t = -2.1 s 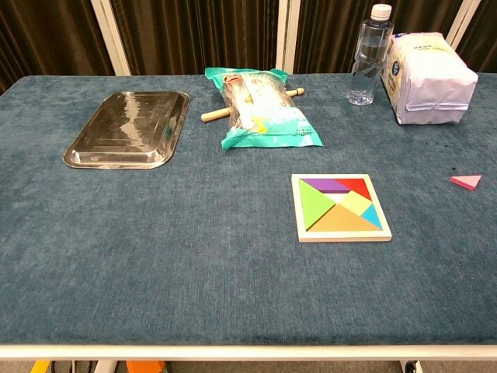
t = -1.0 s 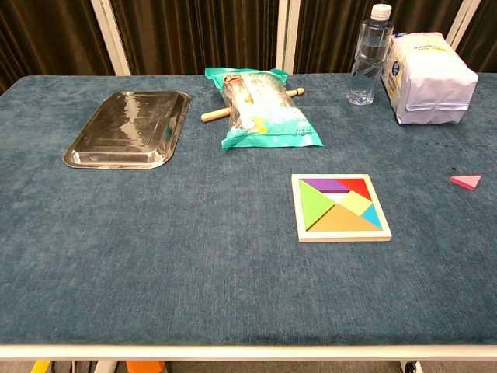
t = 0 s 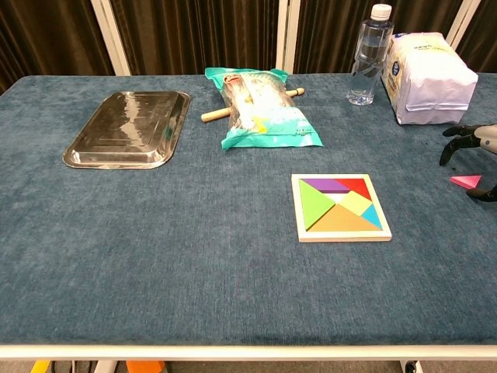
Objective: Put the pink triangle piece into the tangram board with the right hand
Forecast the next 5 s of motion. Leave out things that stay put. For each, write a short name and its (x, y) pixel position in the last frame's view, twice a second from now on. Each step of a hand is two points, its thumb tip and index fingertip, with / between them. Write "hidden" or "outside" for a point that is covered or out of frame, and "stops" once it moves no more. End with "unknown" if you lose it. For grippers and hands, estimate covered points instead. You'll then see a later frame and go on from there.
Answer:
pink triangle piece: (467, 182) (467, 182) (467, 182) (467, 182) (465, 177) (436, 175) (390, 178) (367, 182) (357, 184) (347, 187) (342, 190)
right robot hand: (467, 193)/(442, 164) (467, 192)/(448, 169) (470, 192)/(454, 172) (473, 192)/(461, 175) (471, 186)/(461, 171) (442, 184)/(432, 169) (395, 187)/(386, 170) (370, 193)/(364, 175) (360, 194)/(353, 176) (350, 198)/(344, 180) (345, 201)/(339, 183)

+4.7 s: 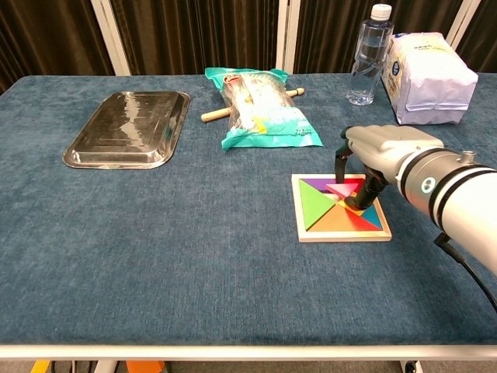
pink triangle piece: (343, 190) (341, 191) (339, 192) (337, 192) (337, 193) (337, 194) (336, 195) (336, 195) (336, 194) (334, 193) (332, 193)
right robot hand: (346, 200)/(340, 183) (343, 202)/(338, 184) (340, 203)/(336, 185) (338, 204)/(335, 186) (339, 204)/(334, 186) (340, 202)/(329, 160) (345, 189)/(328, 123) (343, 198)/(324, 132) (339, 204)/(321, 139) (336, 202)/(318, 139) (334, 195)/(316, 131)

